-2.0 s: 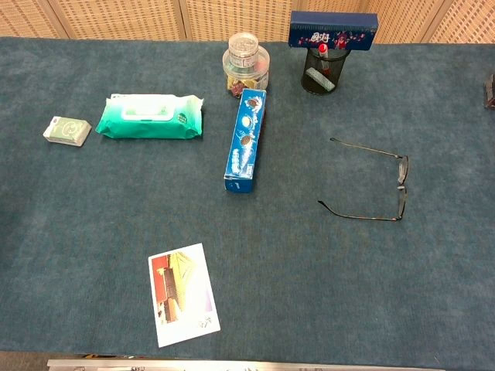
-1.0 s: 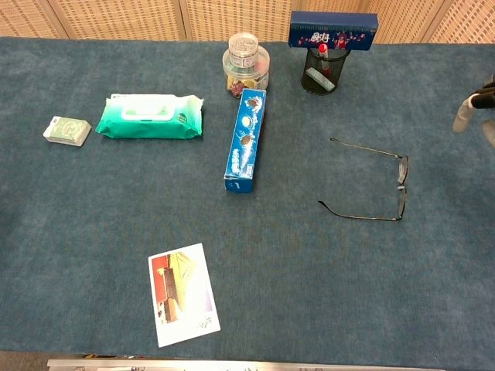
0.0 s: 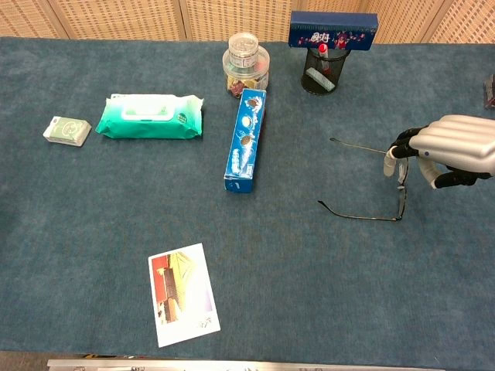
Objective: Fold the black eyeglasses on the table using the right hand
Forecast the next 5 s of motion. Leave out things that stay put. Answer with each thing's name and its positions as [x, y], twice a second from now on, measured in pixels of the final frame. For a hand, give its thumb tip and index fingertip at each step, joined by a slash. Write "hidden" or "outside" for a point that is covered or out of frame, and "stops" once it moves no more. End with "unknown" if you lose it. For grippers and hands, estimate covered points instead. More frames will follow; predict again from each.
black eyeglasses: [377, 182] [377, 182] [377, 182] [377, 182] [377, 182] [398, 182] [438, 188] [431, 183] [434, 184] stops
right robot hand: [422, 158]/[388, 174] [414, 166]/[384, 182] [407, 169]/[377, 183] [415, 176]/[386, 190] [416, 176]/[389, 190] [432, 179]/[416, 197] [457, 185]/[447, 205] [454, 181]/[444, 202] [453, 155]/[434, 176] [448, 142]/[416, 149] [436, 180]/[389, 139]

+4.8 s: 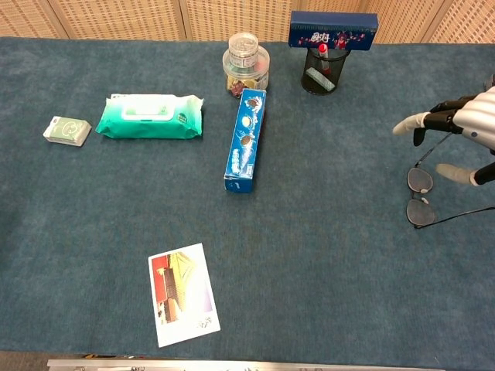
right robot hand: [438, 168]/[394, 131] [435, 199]/[382, 151] [441, 211]/[384, 166] [448, 215]/[390, 177] [452, 213]/[395, 179] [461, 214]/[405, 180] [471, 211]/[416, 179] [475, 199]/[423, 167] [472, 189]/[424, 159] [468, 182]/[423, 154] [464, 179]/[420, 151]

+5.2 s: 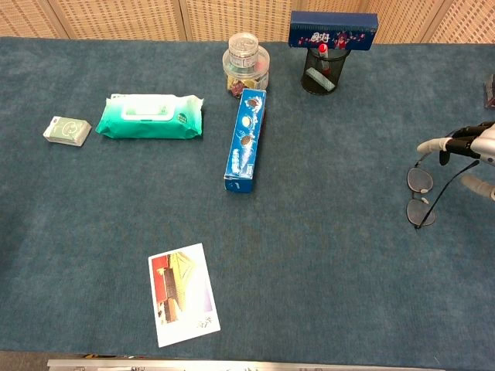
right robot hand: [463, 179]/[418, 150] [462, 175]/[417, 145] [447, 172]/[402, 141] [442, 170]/[398, 141] [436, 169]/[395, 141] [428, 169]/[391, 141] [426, 171]/[388, 144] [425, 174]/[388, 146] [423, 175]/[386, 148] [420, 171]/[383, 144] [421, 149]/[382, 116]

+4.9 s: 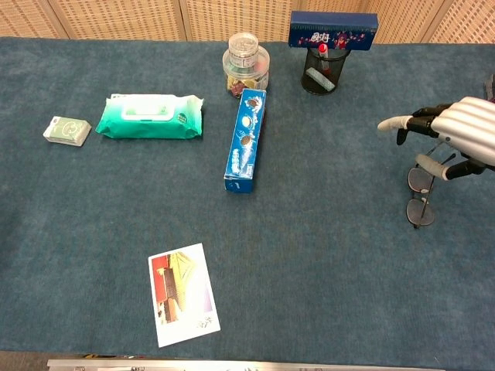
right robot hand: [418, 158]/[379, 128] [432, 111]/[393, 72] [466, 93]/[431, 52] [493, 104]/[462, 59] [493, 114]/[473, 63] [493, 119]/[470, 65] [486, 125]/[460, 70] [476, 138]/[447, 85] [483, 133]/[455, 78] [471, 121]/[445, 63] [459, 119]/[435, 54]

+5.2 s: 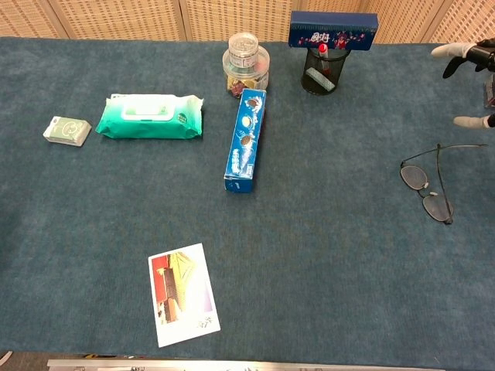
black eyeglasses: [435, 183] [435, 183] [435, 184] [435, 186] [434, 187] [434, 188] [434, 188] [433, 189] [432, 190] stops
right robot hand: [455, 121]/[432, 53] [447, 132]/[422, 66] [445, 145]/[418, 81] [446, 160]/[417, 98] [444, 171]/[415, 112] [443, 175]/[414, 116] [448, 173]/[418, 111] [447, 181]/[417, 123] [445, 188]/[415, 134] [443, 194]/[413, 142] [442, 199]/[411, 148]

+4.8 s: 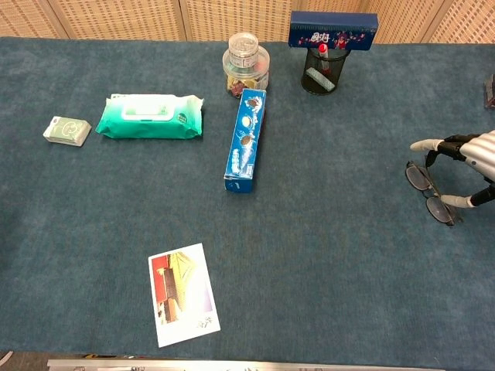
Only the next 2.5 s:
right robot hand: [442, 198]/[411, 147] [443, 202]/[411, 151] [450, 191]/[419, 131] [478, 148]/[458, 77] outside outside

